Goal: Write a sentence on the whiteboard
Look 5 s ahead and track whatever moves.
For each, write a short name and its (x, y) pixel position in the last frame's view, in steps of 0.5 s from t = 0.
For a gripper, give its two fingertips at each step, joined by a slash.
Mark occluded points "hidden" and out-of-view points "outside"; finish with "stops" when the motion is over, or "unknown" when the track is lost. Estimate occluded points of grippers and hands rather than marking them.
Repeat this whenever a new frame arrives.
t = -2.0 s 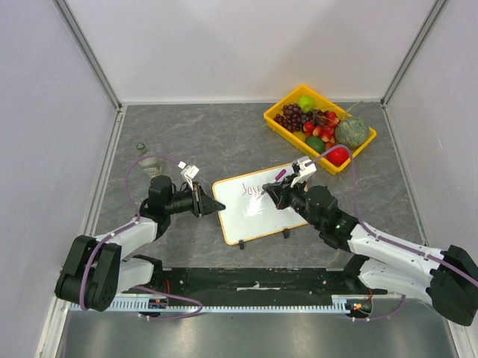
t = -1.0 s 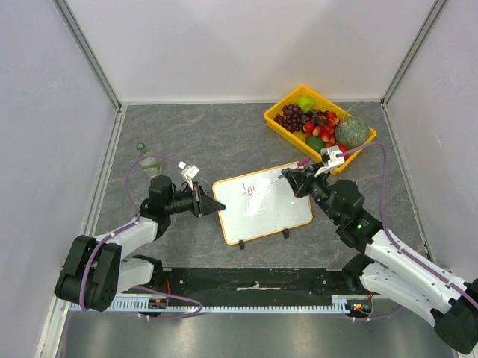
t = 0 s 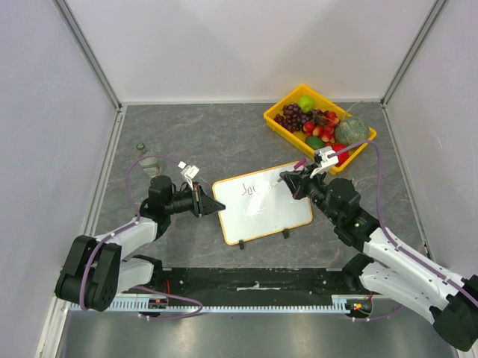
marker with magenta cap: (289, 172) (284, 170) (283, 168) (282, 167) (283, 171) (284, 171) (283, 168) (282, 166) stops
robot's right gripper: (283, 172)/(283, 172) (280, 170)/(280, 170) (277, 166)/(277, 166) (278, 168)/(278, 168) (280, 171)/(280, 171) (280, 173)/(280, 173) (277, 166)/(277, 166) (278, 167)/(278, 167) (280, 164)/(280, 164) stops

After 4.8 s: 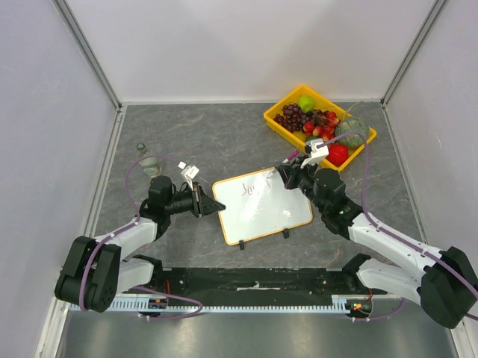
marker with magenta cap: (282, 165) (288, 163) (289, 166) (288, 166) (288, 168) (289, 171) (289, 173) (289, 173) (294, 174) (289, 186) (284, 191)
robot's right gripper: (279, 163)/(279, 163) (283, 161)/(283, 161) (285, 164)/(285, 164) (284, 166)/(284, 166) (282, 169)/(282, 169) (285, 171)/(285, 171) (284, 174)/(284, 174) (284, 172)/(284, 172) (285, 174)/(285, 174) (283, 186)/(283, 186) (277, 192)/(277, 192)

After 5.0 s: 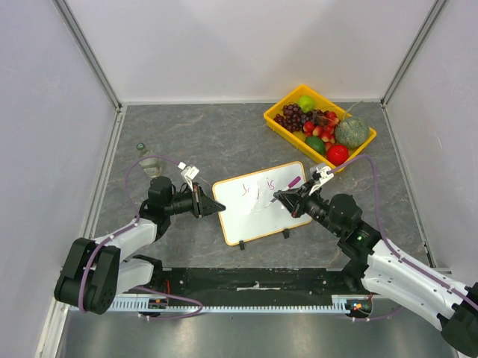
marker with magenta cap: (283, 192) (283, 192) (283, 194) (282, 194) (278, 194) (271, 195) (264, 198) (264, 196) (260, 196) stops
robot's right gripper: (277, 192)/(277, 192) (276, 193)/(276, 193) (277, 194)/(277, 194) (278, 194)/(278, 194) (272, 194)/(272, 194) (263, 197)/(263, 197) (257, 198)/(257, 198) (258, 194)/(258, 194) (256, 194)/(256, 194) (252, 196)/(252, 196) (255, 198)/(255, 198)

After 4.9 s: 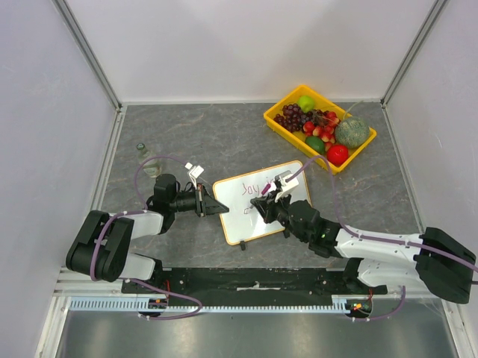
marker with magenta cap: (258, 198) (261, 196) (263, 196) (263, 195) (264, 193) (263, 194) (263, 196) (267, 197) (265, 193) (267, 191) (270, 191)
robot's right gripper: (254, 198)/(254, 198) (257, 196)/(257, 196) (260, 195)/(260, 195) (259, 195)/(259, 195) (261, 192)/(261, 192) (260, 193)/(260, 193) (259, 196)/(259, 196) (263, 197)/(263, 197) (262, 193)/(262, 193) (261, 191)/(261, 191) (266, 191)/(266, 191)

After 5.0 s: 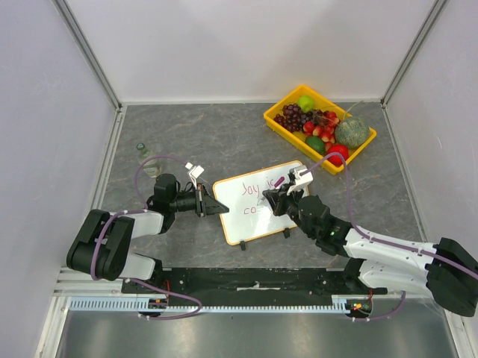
marker with magenta cap: (270, 191) (270, 194) (272, 197) (272, 194) (273, 191) (275, 193) (276, 193) (278, 191) stops
robot's right gripper: (266, 190)/(266, 190) (266, 193)/(266, 193) (267, 197)/(267, 197) (267, 194)/(267, 194) (268, 191)/(268, 191) (271, 193)/(271, 193) (273, 197)/(273, 197) (271, 190)/(271, 190) (276, 188)/(276, 188) (277, 187)/(277, 187) (272, 188)/(272, 188)

